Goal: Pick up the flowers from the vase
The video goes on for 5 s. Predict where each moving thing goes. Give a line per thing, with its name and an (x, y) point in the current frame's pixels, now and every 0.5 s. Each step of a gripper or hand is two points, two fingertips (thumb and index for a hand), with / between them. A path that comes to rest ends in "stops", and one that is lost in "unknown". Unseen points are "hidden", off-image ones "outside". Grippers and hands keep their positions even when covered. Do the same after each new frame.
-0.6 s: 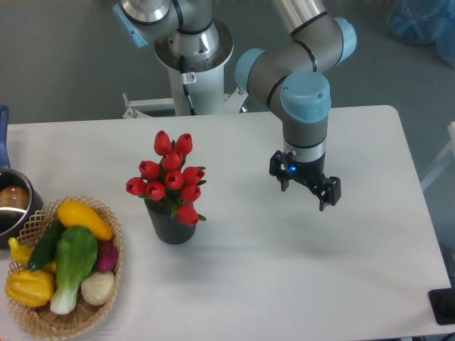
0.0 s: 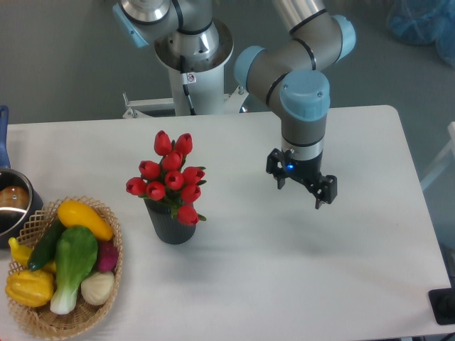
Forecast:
gripper: (318, 204)/(283, 187) (291, 183)/(257, 166) (270, 161)/(238, 145) (245, 162)/(213, 144) (220, 169)/(187, 146) (208, 171)/(174, 145) (204, 176)/(170, 149) (207, 188)/(173, 160) (203, 190)/(174, 165) (193, 189)/(167, 166) (179, 185)/(170, 176)

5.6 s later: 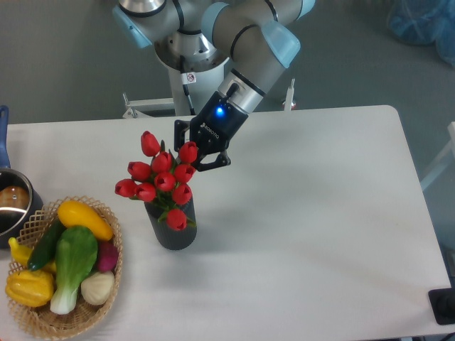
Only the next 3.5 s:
red tulip bouquet: (163, 182) (171, 176) (191, 168) (211, 148) (245, 134) (296, 125) (336, 146) (340, 178)
human hand: outside outside outside outside outside outside (157, 307)/(144, 292) (176, 272)/(141, 244)
gripper: (176, 179)/(176, 179) (183, 172)/(183, 172) (193, 163)/(193, 163) (208, 145)/(208, 145) (226, 128)/(226, 128) (278, 124)/(278, 124) (330, 143)/(330, 143) (337, 170)/(337, 170)

